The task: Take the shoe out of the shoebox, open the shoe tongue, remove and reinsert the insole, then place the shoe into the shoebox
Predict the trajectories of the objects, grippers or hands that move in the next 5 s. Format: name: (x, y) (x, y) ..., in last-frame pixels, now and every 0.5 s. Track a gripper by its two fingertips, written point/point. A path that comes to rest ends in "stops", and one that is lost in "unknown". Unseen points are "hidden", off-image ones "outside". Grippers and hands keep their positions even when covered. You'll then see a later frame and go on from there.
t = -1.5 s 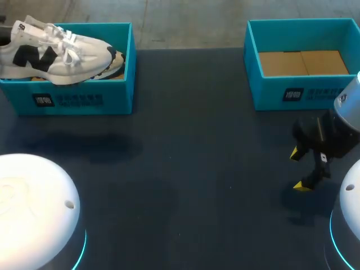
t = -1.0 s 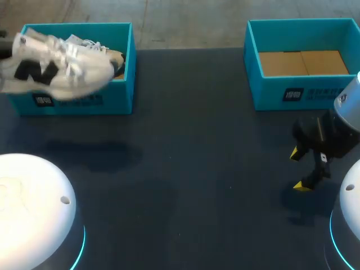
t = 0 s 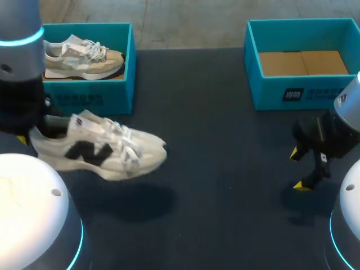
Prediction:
white sneaker with black logo: (97, 147) (111, 157) (125, 166) (146, 175) (174, 181) (194, 188) (202, 192) stops
robot's left gripper: (37, 143)/(28, 142) (60, 162)/(51, 162) (61, 162)/(53, 161) (83, 175)/(75, 174) (116, 182)/(108, 182) (139, 187)/(133, 187) (150, 190)/(143, 190) (152, 189)/(145, 189) (153, 190)/(146, 190) (151, 190)/(145, 190) (149, 189)/(143, 189)

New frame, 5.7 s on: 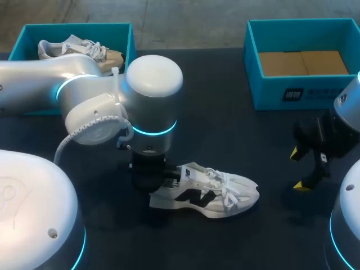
robot's left gripper: (148, 187)/(142, 186) (153, 189)/(142, 188) (166, 186)/(135, 186) (161, 175)/(127, 182) (132, 165)/(99, 181) (124, 164)/(92, 183) (88, 155)/(63, 179) (71, 160)/(52, 187) (69, 166)/(53, 195) (68, 174)/(55, 203) (74, 174)/(63, 201)

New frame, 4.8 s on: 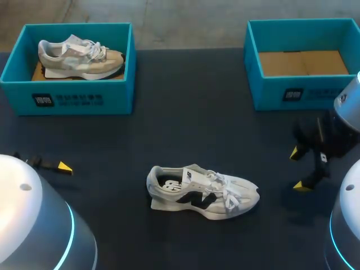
robot's left gripper: (72, 174)/(60, 201) (83, 171)/(73, 197) (84, 172)/(75, 198) (95, 177)/(88, 203) (115, 178)/(108, 204) (131, 178)/(125, 203) (140, 177)/(135, 202) (147, 179)/(142, 204) (154, 176)/(148, 201) (158, 175)/(153, 200) (165, 178)/(160, 202)

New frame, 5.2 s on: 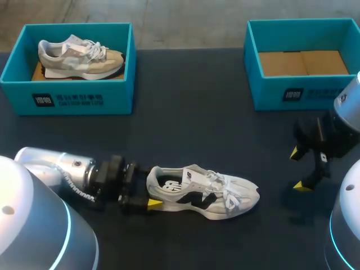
robot's left gripper: (167, 178)/(162, 202) (171, 178)/(168, 203) (174, 179)/(171, 204) stops
robot's right gripper: (297, 188)/(294, 161) (297, 188)/(294, 161) (297, 188)/(294, 161) (297, 188)/(294, 161) (297, 188)/(294, 161) (292, 187)/(289, 160) (252, 172)/(264, 151) (233, 169)/(256, 150) (221, 171)/(250, 159) (191, 173)/(227, 170) (176, 171)/(211, 170)

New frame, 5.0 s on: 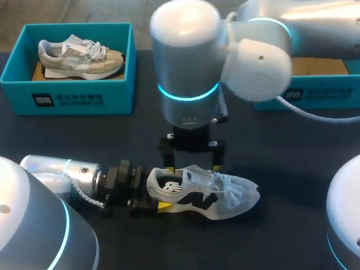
robot's right gripper: (176, 171)/(211, 170) (168, 176)/(202, 171) (174, 179)/(205, 172) (181, 181)/(212, 172) (188, 185)/(219, 176) (196, 178)/(227, 170) (199, 175)/(231, 171) (209, 174)/(227, 173) (211, 174)/(223, 174) (218, 176)/(221, 176) (227, 170)/(228, 170)

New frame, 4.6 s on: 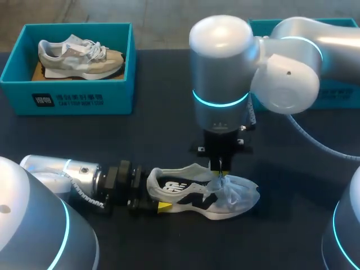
robot's right gripper: (220, 175)/(221, 175) (231, 171)/(232, 171) (250, 179)/(251, 179) (254, 188)/(259, 189) (242, 184)/(267, 183) (236, 172)/(264, 161) (228, 165)/(240, 152) (216, 153)/(216, 153) (211, 162)/(211, 162) (188, 171)/(188, 171) (180, 177)/(180, 177)

